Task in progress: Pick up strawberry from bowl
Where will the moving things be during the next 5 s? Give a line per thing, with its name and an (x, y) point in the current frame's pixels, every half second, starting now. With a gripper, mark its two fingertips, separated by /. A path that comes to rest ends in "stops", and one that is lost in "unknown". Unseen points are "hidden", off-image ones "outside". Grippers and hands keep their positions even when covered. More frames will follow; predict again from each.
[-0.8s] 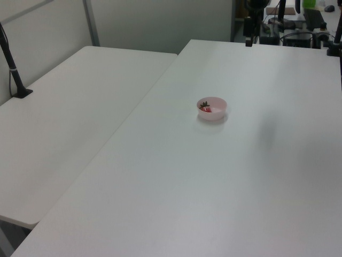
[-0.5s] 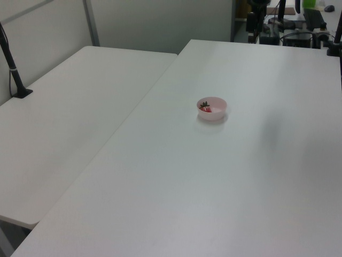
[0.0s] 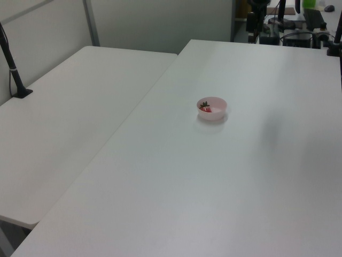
red strawberry: (206, 109) (206, 109) (206, 109) (206, 109) (210, 108) (213, 106) (213, 105) (213, 104) (213, 104) (213, 105) (217, 105)
pink bowl: (212, 108) (212, 108) (212, 108) (212, 108) (215, 107) stops
gripper: (259, 32)/(252, 42) (258, 31)/(250, 41) (235, 53)/(224, 63) (212, 94)/(202, 103) (208, 103)/(200, 109) (210, 105)/(202, 111) (209, 99)/(200, 104) (209, 88)/(200, 93) (219, 99)/(211, 104) (220, 101)/(212, 106) (220, 104)/(209, 111)

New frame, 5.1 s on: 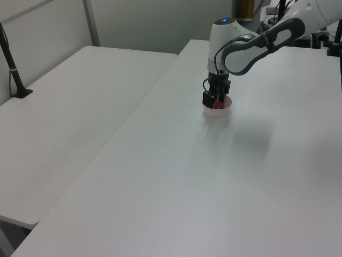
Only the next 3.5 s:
red strawberry: (217, 105) (217, 105) (217, 94) (232, 75) (239, 79) (231, 78) stops
gripper: (220, 106)/(210, 113) (217, 109)/(212, 113) (216, 94)/(210, 98) (232, 75)/(227, 79) (238, 79)/(233, 83) (233, 75)/(223, 81) (243, 51)/(230, 59) (256, 41)/(247, 49)

